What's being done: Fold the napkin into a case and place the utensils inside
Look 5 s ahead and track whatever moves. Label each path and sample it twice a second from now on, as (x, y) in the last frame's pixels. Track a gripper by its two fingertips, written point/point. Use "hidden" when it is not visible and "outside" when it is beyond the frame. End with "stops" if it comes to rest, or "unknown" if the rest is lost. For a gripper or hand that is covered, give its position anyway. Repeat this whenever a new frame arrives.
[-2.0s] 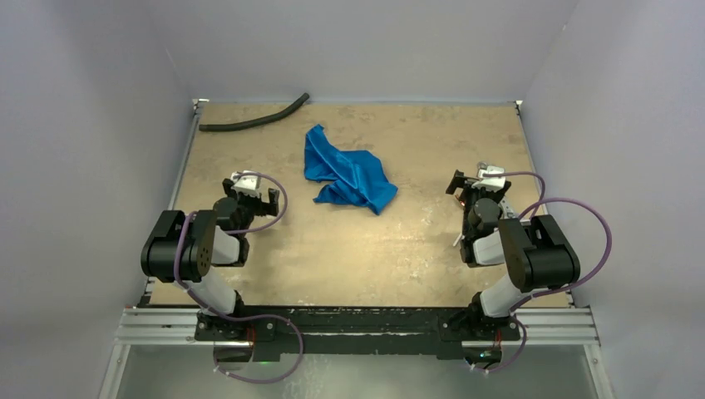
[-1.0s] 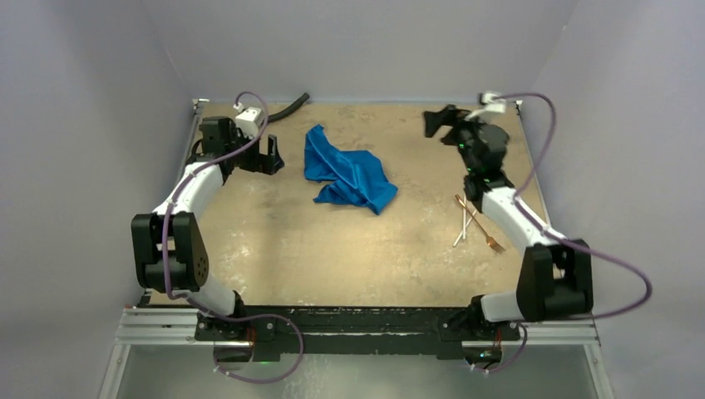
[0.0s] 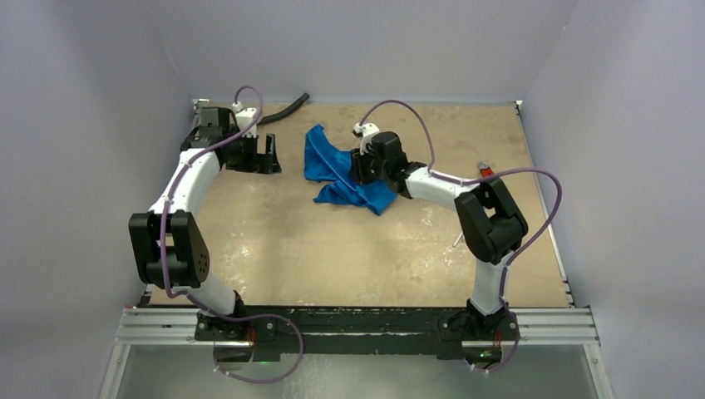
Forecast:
blue cloth napkin: (349, 175) (349, 182) (348, 221) (350, 242) (352, 244) (351, 234) (341, 189) (335, 154) (338, 147) (340, 133) (342, 189)
left gripper: (271, 136)/(279, 170) (279, 136)/(286, 170) (299, 147)/(294, 181) (325, 169)/(312, 199) (344, 185)/(332, 206) (333, 179)/(329, 183) (325, 114)/(320, 118) (297, 83)/(293, 88) (296, 98)/(291, 104) (296, 112)/(291, 118) (296, 178)/(280, 191)
right gripper: (355, 155)/(356, 181) (355, 165)/(357, 175) (347, 241)/(352, 247) (352, 272)/(358, 278) (358, 276)/(364, 283) (360, 258)/(366, 265) (373, 170)/(377, 176) (379, 138)/(383, 145) (385, 129)/(388, 136) (385, 137)/(389, 145) (367, 202)/(376, 221)

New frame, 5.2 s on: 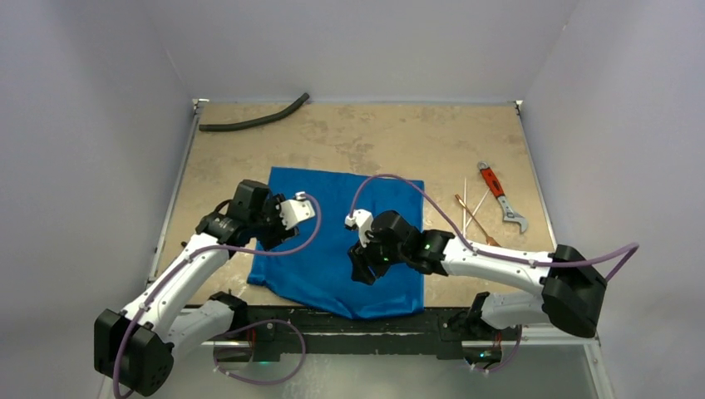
blue cloth napkin: (342, 242) (342, 249) (340, 244) (343, 223) (348, 201) stops
left gripper: (295, 229)/(271, 247) (301, 215)/(279, 230) (303, 198)/(290, 207) (305, 180)/(297, 186) (309, 166)/(300, 173) (302, 186)/(284, 203) (296, 204)/(272, 229) (286, 212)/(269, 230) (280, 215)/(267, 231) (284, 215)/(270, 233) (290, 211)/(274, 234)
right gripper: (351, 254)/(366, 283) (374, 211)/(378, 242) (397, 190)/(399, 206) (400, 169)/(402, 177) (399, 147)/(400, 158) (406, 176)/(403, 200) (410, 200)/(403, 233) (407, 208)/(402, 240) (411, 225)/(409, 241) (412, 229)/(410, 238) (407, 227)/(407, 235)

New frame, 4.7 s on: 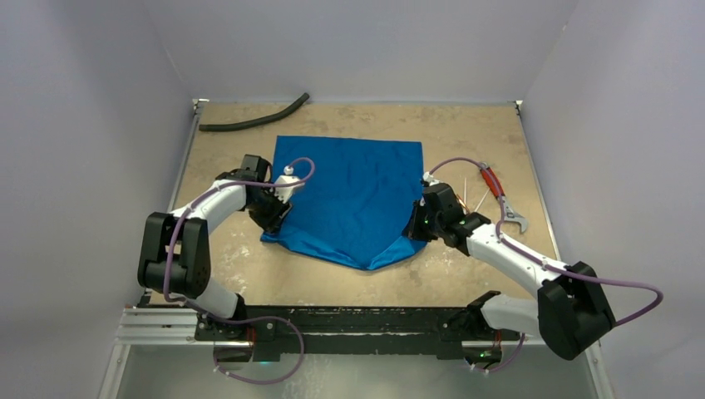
blue cloth napkin: (348, 201) (347, 201) (346, 200) (344, 192) (343, 183) (343, 177) (344, 177) (346, 177) (347, 172) stops
left gripper: (286, 215)/(272, 234) (293, 208)/(275, 235) (273, 217)/(268, 222) (267, 210)/(262, 214) (261, 195)/(255, 198) (265, 174)/(259, 179) (274, 158)/(268, 163) (283, 159)/(278, 163) (286, 149)/(280, 153) stops
right gripper: (411, 228)/(409, 237) (404, 226)/(405, 234) (400, 219)/(403, 226) (408, 208)/(411, 215) (418, 199)/(420, 205) (420, 177)/(422, 184) (423, 166)/(424, 173) (418, 163)/(420, 170) (416, 147)/(419, 154) (416, 144)/(419, 150) (416, 140)/(420, 146)

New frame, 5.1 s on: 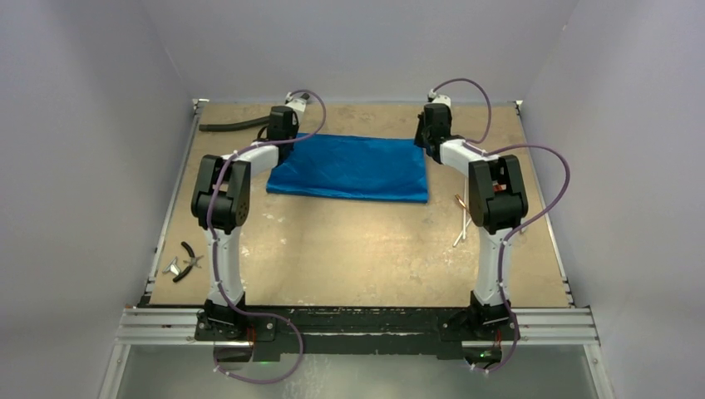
left gripper: (290, 152)/(282, 158) (297, 137)/(279, 155) (305, 179)/(294, 188) (300, 192)/(292, 197) (297, 193)/(291, 198) (286, 196)/(279, 202) (266, 191)/(257, 200) (292, 173)/(283, 181) (283, 183)/(275, 188) stops
right gripper: (416, 139)/(420, 145) (415, 137)/(426, 148) (396, 177)/(395, 193) (402, 195)/(403, 203) (411, 197)/(414, 204) (411, 197)/(414, 204) (411, 197)/(414, 204) (411, 198)/(415, 204) (413, 199)/(416, 206) (414, 200)/(417, 206) (419, 201)/(422, 207)

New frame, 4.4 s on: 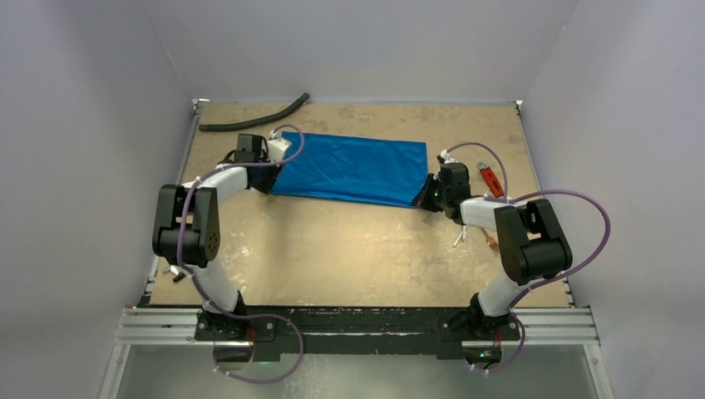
blue cloth napkin: (350, 170) (351, 170) (351, 170) (351, 170) (351, 170) (351, 170) (351, 170) (351, 172) (351, 180) (346, 185) (339, 190)
left gripper: (273, 187)/(267, 194) (277, 185)/(270, 191) (281, 182)/(274, 188) (282, 182)/(274, 187) (282, 182)/(274, 187) (282, 182)/(274, 188) (282, 183)/(274, 188) (282, 186)/(274, 192) (282, 199)/(273, 206) (274, 197)/(266, 205) (266, 192)/(257, 199)
right gripper: (413, 199)/(416, 206) (418, 200)/(421, 207) (423, 201)/(426, 207) (422, 200)/(425, 205) (424, 201)/(427, 207) (424, 199)/(430, 207) (423, 195)/(432, 207) (425, 200)/(428, 206) (429, 199)/(432, 204) (417, 193)/(421, 199) (397, 187)/(401, 193)

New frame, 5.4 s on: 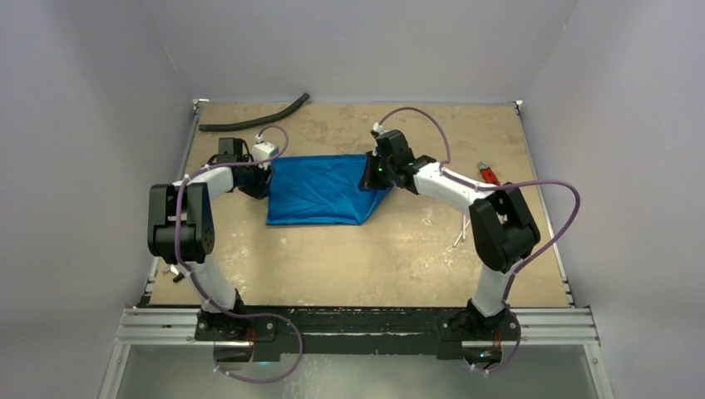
blue cloth napkin: (327, 190) (317, 190) (312, 189) (308, 190) stops
left gripper: (268, 192)/(260, 198) (269, 192)/(261, 198) (269, 192)/(261, 198) (269, 192)/(261, 198) (268, 192)/(260, 198) (268, 191)/(260, 197) (266, 182)/(257, 194) (270, 171)/(261, 183) (293, 204)/(280, 222) (288, 207)/(274, 222) (286, 206)/(272, 221)
right gripper: (360, 183)/(363, 188) (317, 183)/(320, 189) (293, 192)/(296, 198) (278, 202)/(282, 208) (273, 205)/(277, 211) (268, 219)/(280, 223) (295, 164)/(302, 168) (319, 172)/(324, 175) (333, 167)/(336, 171) (335, 167)/(339, 171) (340, 164)/(343, 168)

